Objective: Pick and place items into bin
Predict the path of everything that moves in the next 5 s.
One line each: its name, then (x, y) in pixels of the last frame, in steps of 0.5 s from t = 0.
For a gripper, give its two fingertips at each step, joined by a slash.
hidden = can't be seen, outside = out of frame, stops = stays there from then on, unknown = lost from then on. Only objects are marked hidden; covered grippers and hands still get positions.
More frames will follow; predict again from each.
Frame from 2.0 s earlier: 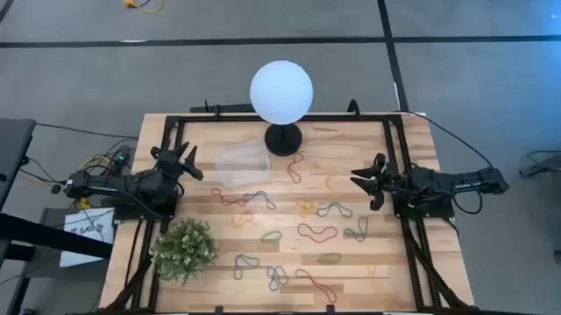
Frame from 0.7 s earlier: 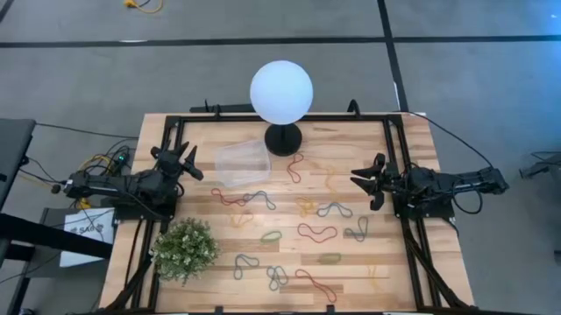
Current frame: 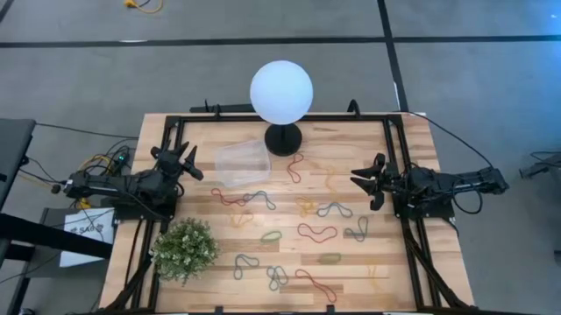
robot's left gripper: (190, 143)/(196, 146) (190, 143)/(196, 146) (190, 143)/(196, 146) (191, 143)/(197, 147) (199, 148)/(204, 152) (208, 156)/(212, 160) (208, 156)/(212, 161) (197, 146)/(202, 150) (196, 146)/(201, 149) (195, 146)/(201, 149) (201, 150)/(206, 153)

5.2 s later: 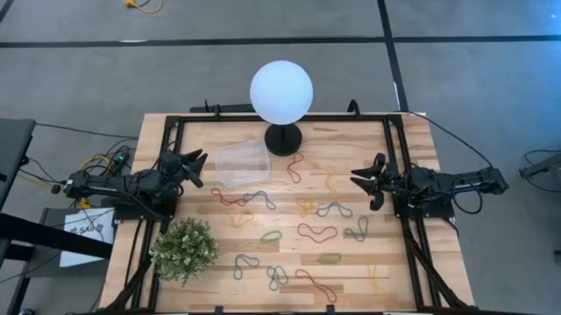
yellow rubber band: (327, 175) (327, 175) (327, 175) (327, 175) (327, 175) (327, 175) (327, 175) (327, 175) (309, 171) (279, 164) (263, 163)
robot's right gripper: (350, 178)/(351, 172) (350, 177)/(351, 171) (353, 172)/(354, 166) (348, 179)/(348, 172) (331, 187)/(333, 181) (325, 182)/(329, 177) (326, 184)/(330, 180) (323, 185)/(327, 181) (315, 184)/(316, 183) (274, 156)/(274, 156) (262, 146)/(262, 146)

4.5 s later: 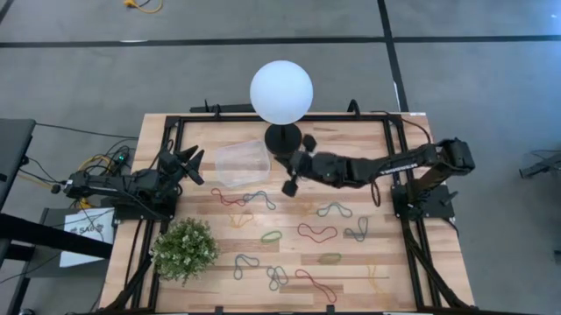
yellow rubber band: (279, 164) (263, 163) (247, 163) (248, 166) (249, 169) stops
robot's left gripper: (198, 147)/(204, 150) (198, 146)/(203, 150) (198, 146)/(203, 150) (198, 146)/(203, 150) (198, 146)/(203, 150) (198, 146)/(203, 150) (198, 146)/(203, 150) (198, 146)/(203, 150) (200, 147)/(205, 151) (192, 138)/(196, 145) (225, 168)/(226, 177)
robot's right gripper: (274, 156)/(274, 156) (262, 146)/(262, 146) (246, 154)/(246, 154) (248, 160)/(248, 160) (254, 163)/(254, 163) (254, 165)/(255, 161) (252, 173)/(253, 169) (291, 198)/(291, 194) (310, 206)/(310, 202) stops

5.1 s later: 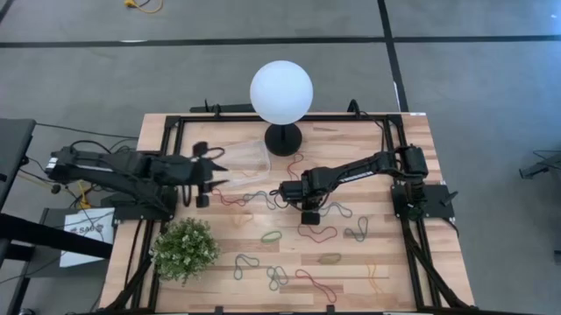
robot's left gripper: (229, 172)/(229, 181) (238, 187)/(238, 196) (238, 188)/(238, 196) (238, 188)/(237, 196) (238, 188)/(237, 196) (238, 188)/(237, 196) (238, 186)/(237, 194) (238, 191)/(238, 200) (243, 210)/(242, 217) stops
robot's right gripper: (308, 204)/(308, 201) (310, 202)/(310, 198) (300, 198)/(300, 198) (262, 168)/(262, 168) (256, 156)/(256, 156) (256, 160)/(256, 160) (256, 162)/(256, 158) (252, 169)/(253, 165) (263, 166)/(264, 162) (299, 177)/(301, 173) (318, 202)/(319, 197)

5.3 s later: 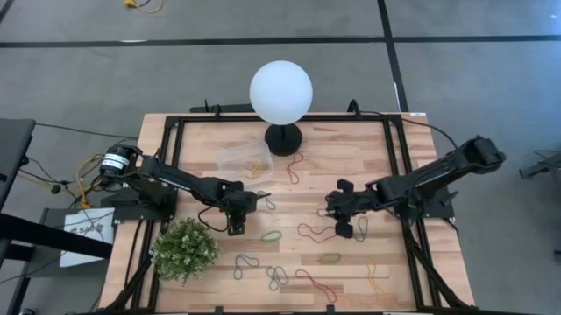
yellow rubber band: (240, 220) (241, 219) (242, 219) hidden hidden hidden (252, 164) hidden hidden hidden hidden
robot's left gripper: (244, 211)/(245, 218) (247, 208)/(247, 215) (248, 212)/(248, 213) (248, 184)/(248, 184) (247, 142)/(247, 142) (254, 152)/(254, 152) (257, 151)/(257, 151) (260, 162)/(260, 162) (259, 163)/(259, 164) (258, 162)/(258, 165) (253, 158)/(253, 162)
robot's right gripper: (326, 217)/(326, 212) (323, 224)/(322, 220) (323, 224)/(322, 220) (323, 224)/(322, 220) (323, 224)/(322, 220) (323, 224)/(323, 220) (323, 224)/(323, 220) (323, 224)/(323, 220) (324, 224)/(324, 220) (323, 221)/(322, 217) (352, 227)/(353, 223)

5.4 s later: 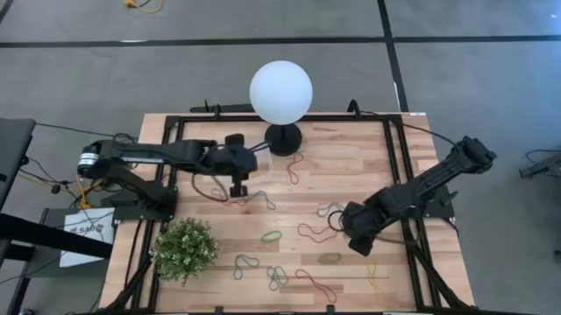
yellow rubber band: (374, 278) (374, 278) (374, 278) (374, 278) (374, 278) (374, 278) (374, 278) hidden hidden hidden (284, 164)
robot's left gripper: (253, 165)/(253, 169) (251, 177)/(250, 181) (252, 177)/(251, 181) (252, 177)/(251, 181) (253, 177)/(252, 181) (253, 177)/(252, 181) (253, 177)/(252, 181) (255, 176)/(255, 181) (252, 178)/(252, 182) (242, 161)/(243, 165) (225, 149)/(226, 153)
robot's right gripper: (363, 236)/(365, 232) (365, 255)/(367, 251) (371, 267)/(373, 263) (370, 267)/(373, 264) (371, 268)/(374, 265) (373, 263)/(376, 259) (371, 260)/(373, 256) (367, 256)/(367, 255) (336, 231)/(336, 231) (311, 179)/(311, 179) (271, 154)/(271, 154)

